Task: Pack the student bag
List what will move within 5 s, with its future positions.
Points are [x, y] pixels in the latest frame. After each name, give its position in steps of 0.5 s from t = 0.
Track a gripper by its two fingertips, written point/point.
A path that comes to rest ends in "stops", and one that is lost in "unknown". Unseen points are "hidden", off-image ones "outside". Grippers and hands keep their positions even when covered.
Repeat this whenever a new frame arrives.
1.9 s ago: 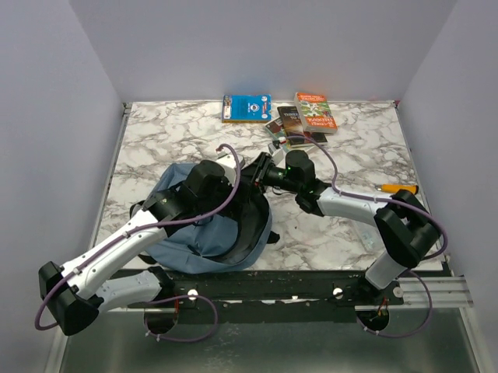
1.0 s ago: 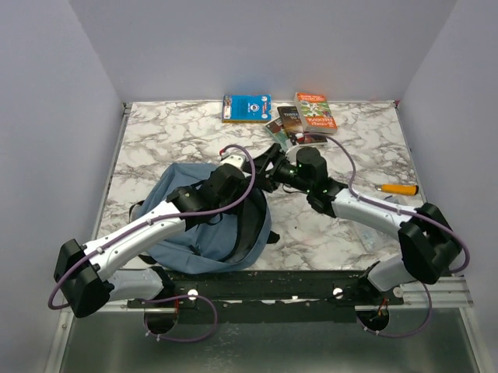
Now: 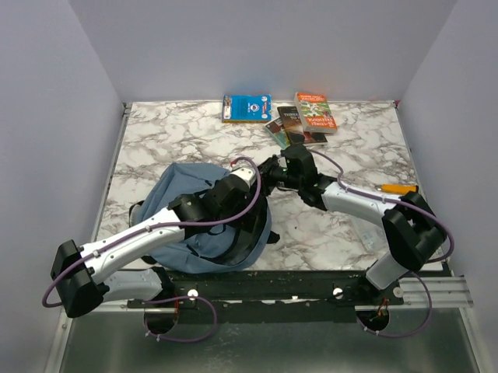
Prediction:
orange and green book: [315, 113] [315, 113] [315, 113] [315, 113] [315, 113] [315, 112] [317, 112] [336, 113] [318, 135] [291, 172] [263, 210]
robot's left gripper: [231, 210]/[256, 220] [228, 215]/[228, 215] [226, 198]/[226, 198] [228, 192]/[228, 192] [225, 190]/[225, 190] [227, 190]/[227, 190] [231, 194]/[231, 194] [232, 194]/[232, 194] [233, 195]/[233, 195] [227, 190]/[227, 190] [224, 189]/[224, 189]
robot's right gripper: [236, 179]/[236, 181] [236, 175]/[240, 186] [304, 130]/[313, 145] [324, 124]/[329, 142] [327, 120]/[327, 137] [327, 119]/[326, 133] [325, 123]/[324, 126] [354, 120]/[352, 124] [340, 142]/[340, 145] [305, 187]/[306, 189] [287, 201]/[288, 203]

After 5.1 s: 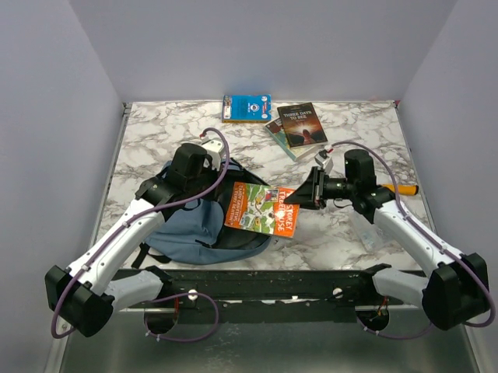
blue backpack: [212, 214] [207, 213] [202, 212] [201, 214] [203, 218] [204, 221] [206, 222] [209, 222] [212, 221] [216, 220] [218, 215]
orange and green book: [262, 210] [235, 207] [209, 205] [203, 206] [208, 210] hidden hidden [214, 216] [217, 219] [209, 221] [209, 217]
robot's left gripper: [224, 189]/[224, 189] [219, 188]/[219, 188] [219, 185]/[219, 185] [219, 183]/[219, 183] [228, 186]/[228, 186] [238, 195]/[238, 195] [238, 195]/[238, 195] [234, 189]/[234, 189] [239, 186]/[239, 186] [241, 186]/[241, 186] [241, 179]/[241, 179]
robot's right gripper: [285, 202]/[287, 204] [277, 206]/[279, 208] [231, 202]/[233, 205] [233, 192]/[234, 194] [238, 193]/[239, 195] [219, 203]/[220, 206] [217, 204]/[221, 207] [227, 195]/[242, 198] [218, 207]/[232, 209] [236, 183]/[255, 184] [266, 207]/[282, 209]

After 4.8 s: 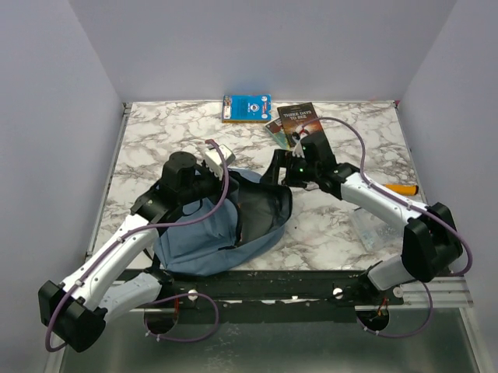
blue backpack: [218, 219] [217, 210] [219, 208] stops
orange and green book: [209, 221] [210, 211] [208, 208] stops
dark brown book: [302, 125] [302, 125] [302, 125] [302, 125] [302, 125] [302, 125] [299, 122] [298, 118] stops
robot's left gripper: [238, 185]/[238, 185] [246, 162]/[246, 162] [236, 175]/[236, 175] [234, 174]/[234, 174] [234, 174]/[234, 174] [235, 174]/[235, 174] [236, 176]/[236, 176] stops
robot's right gripper: [261, 181]/[280, 184] [254, 211]/[266, 216] [275, 165]/[294, 171] [314, 143]/[324, 158] [316, 136]/[320, 152] [323, 131]/[324, 144] [323, 130]/[321, 138] [321, 126]/[319, 133] [316, 122]/[315, 130] [313, 119]/[313, 128] [308, 125]/[308, 125]

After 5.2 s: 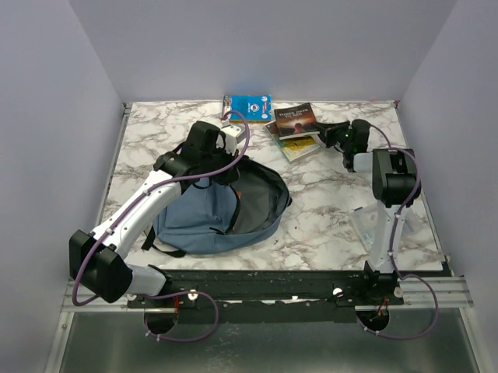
dark brown book: [296, 121] [321, 120] [295, 154] [270, 187] [251, 204] [244, 204] [237, 204] [237, 204] [227, 204] hidden hidden
robot's right gripper: [313, 125]/[313, 125] [337, 120]/[337, 120] [319, 170]/[319, 170] [289, 185]/[289, 185] [252, 184]/[252, 184] [236, 180]/[244, 184] [249, 175]/[266, 178] [246, 210]/[264, 211] [239, 205]/[253, 208] [222, 195]/[231, 200] [258, 165]/[272, 170]

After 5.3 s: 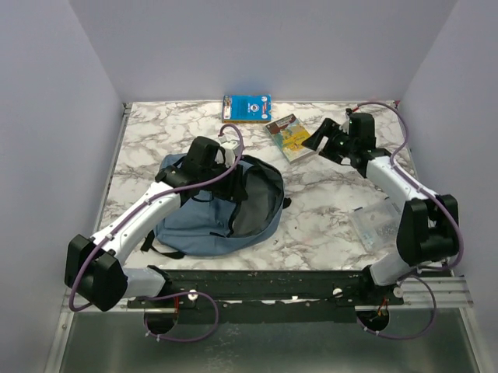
yellow and teal paperback: [292, 138] [292, 138] [292, 138] [291, 137] [292, 135] [298, 136] [305, 139] [311, 146] [311, 154] [311, 158] [312, 159]
robot's left gripper: [240, 194]/[248, 197] [276, 153]/[295, 159] [293, 141]/[310, 140] [285, 138]/[303, 141] [293, 142]/[310, 152] [287, 139]/[305, 152] [293, 141]/[307, 148] [304, 149]/[306, 150] [301, 154]/[302, 154] stops
robot's right gripper: [302, 144]/[318, 153] [314, 134]/[326, 145] [310, 140]/[320, 150] [309, 139]/[311, 142] [308, 142]/[308, 142] [309, 134]/[309, 134] [313, 136]/[313, 136] [315, 133]/[315, 134] [337, 128]/[339, 148] [330, 151]/[328, 172] [328, 147]/[320, 168]

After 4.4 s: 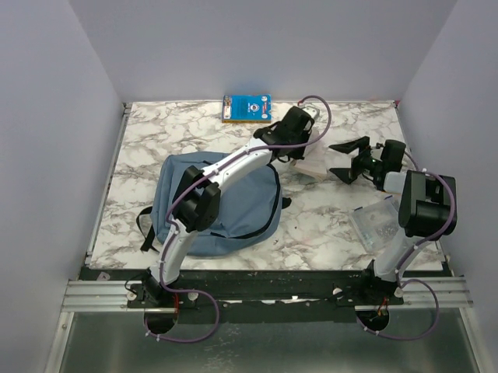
yellow and teal paperback: [311, 158] [312, 159] [313, 160] [312, 163] [310, 165] [310, 145] [295, 140] [267, 151] [257, 138] [247, 120] [244, 123]
robot's left gripper: [301, 153]/[301, 153] [302, 153]/[303, 153] [303, 160]/[304, 160] [306, 173]/[315, 177] [308, 176]/[319, 179] [296, 153]/[312, 156] [252, 165]/[267, 159] [247, 150]/[249, 149] [238, 140]/[239, 138] [226, 122]/[226, 121] [226, 129]/[226, 128]
robot's right gripper: [331, 148]/[330, 169] [327, 149]/[321, 170] [328, 144]/[319, 164] [324, 143]/[320, 163] [317, 153]/[318, 165] [322, 146]/[322, 148] [297, 134]/[296, 135] [277, 147]/[276, 149] [272, 136]/[267, 148] [277, 137]/[268, 149] [271, 128]/[265, 137]

